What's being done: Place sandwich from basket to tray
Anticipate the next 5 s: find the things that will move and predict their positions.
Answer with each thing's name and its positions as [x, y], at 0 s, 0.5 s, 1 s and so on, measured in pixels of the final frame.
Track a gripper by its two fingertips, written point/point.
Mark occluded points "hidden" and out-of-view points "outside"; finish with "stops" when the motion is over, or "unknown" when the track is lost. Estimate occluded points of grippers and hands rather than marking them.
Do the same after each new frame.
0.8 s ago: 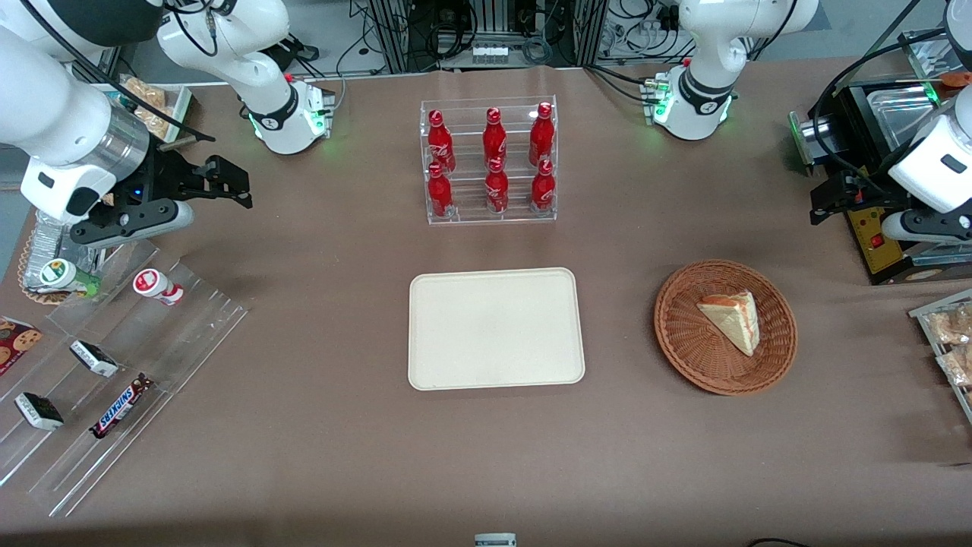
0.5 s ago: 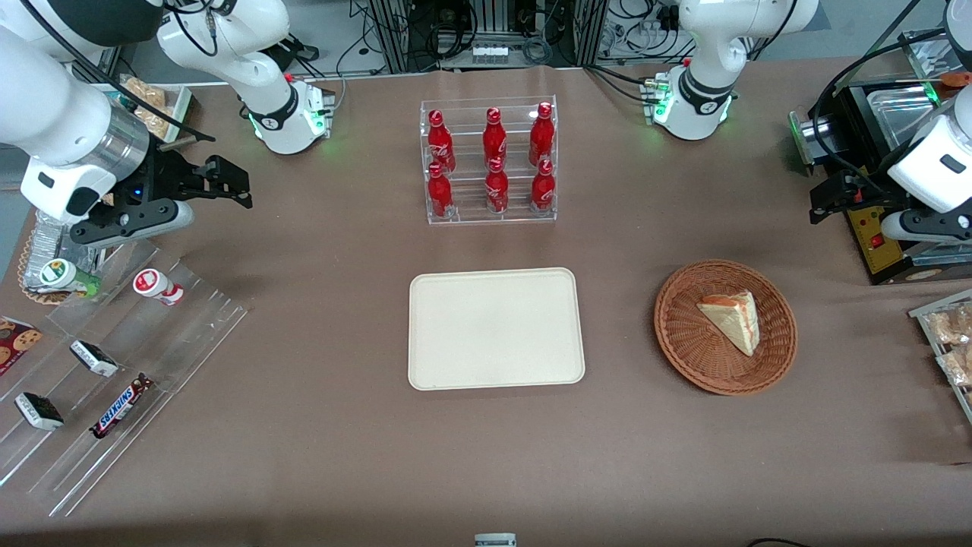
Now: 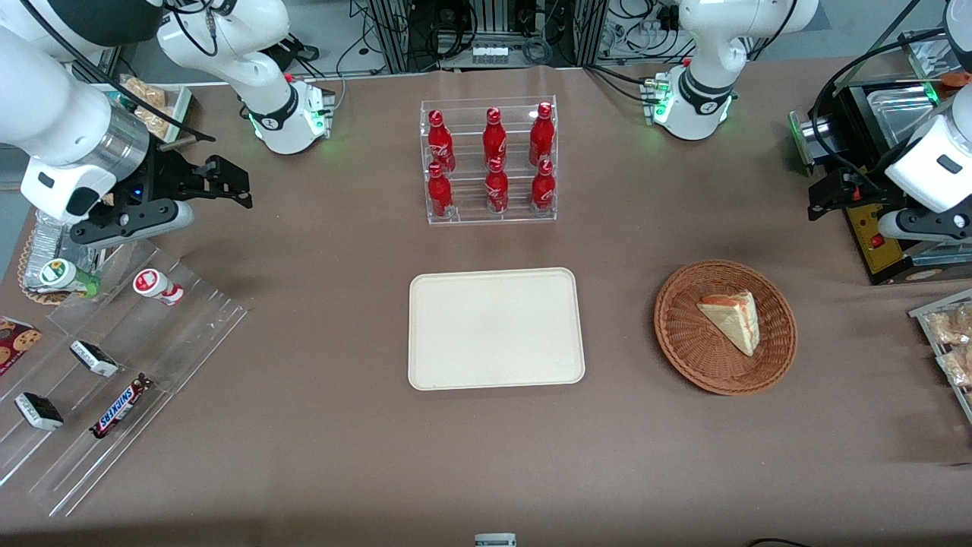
triangular sandwich: [734, 321] [734, 321] [734, 321] [734, 321] [732, 321] [717, 328] [586, 342] [500, 334] [489, 324] stops
gripper: [812, 215]/[876, 218] [786, 244]/[844, 247] [747, 291]/[794, 292] [742, 316]/[771, 290] [732, 320]/[744, 298] [716, 320]/[721, 314] [587, 328]/[593, 325] [499, 320]/[506, 319] [486, 311]/[496, 309] [477, 313]/[518, 304] [548, 296]/[602, 290]

